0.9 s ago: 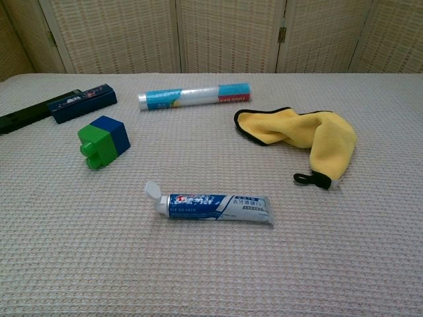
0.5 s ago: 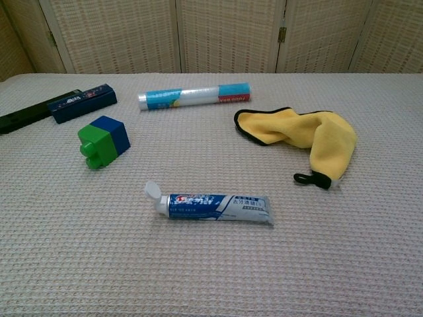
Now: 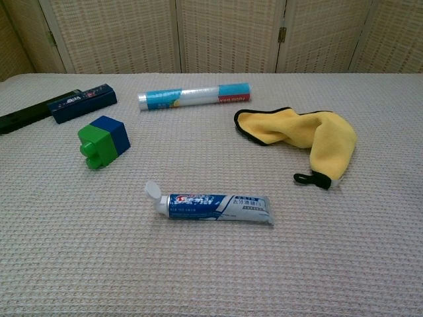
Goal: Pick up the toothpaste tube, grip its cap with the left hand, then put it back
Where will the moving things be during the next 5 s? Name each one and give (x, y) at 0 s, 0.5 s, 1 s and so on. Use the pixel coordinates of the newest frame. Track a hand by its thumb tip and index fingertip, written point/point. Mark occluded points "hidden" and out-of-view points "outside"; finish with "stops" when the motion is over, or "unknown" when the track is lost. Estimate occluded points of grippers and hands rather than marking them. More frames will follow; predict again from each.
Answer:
blue and white toothpaste tube: (213, 207) (213, 207) (213, 207) (213, 207) (213, 207) (211, 207) (207, 201) (213, 158) (209, 139) (207, 139) (202, 137)
right robot hand: outside (313, 196)/(258, 128) (252, 211)/(215, 163) (214, 221)/(187, 185) (209, 223)/(186, 191) (205, 219)/(188, 195) (200, 209)/(185, 189) (210, 167)/(187, 149) (207, 148)/(183, 133) (206, 148)/(181, 132) (201, 145)/(176, 129)
left robot hand: outside outside outside outside outside outside outside (0, 89)/(38, 71) (45, 115)/(100, 95) (70, 139)/(127, 120) (76, 152)/(131, 135)

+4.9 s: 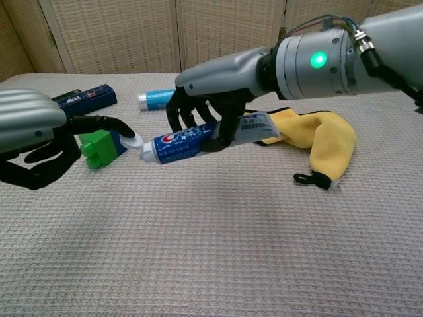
blue and white toothpaste tube: (203, 139) (200, 129) (199, 128) (181, 140) (128, 142) (98, 135) (89, 132) (102, 136) (165, 169) (200, 195) (215, 205)
right robot hand: (202, 147)/(177, 131) (197, 138)/(173, 120) (194, 134)/(173, 113) (176, 146)/(162, 119) (124, 147)/(117, 117) (92, 141)/(88, 108) (81, 136)/(79, 102) (93, 139)/(90, 106) (157, 174)/(143, 147) (206, 190)/(176, 151) (305, 131)/(272, 91)
left robot hand: (77, 153)/(133, 135) (71, 152)/(125, 132) (51, 130)/(95, 97) (10, 77)/(30, 34) (0, 64)/(48, 25) (24, 55)/(87, 33) (34, 55)/(100, 35) (28, 56)/(96, 36) (0, 66)/(59, 41) (0, 85)/(48, 44) outside

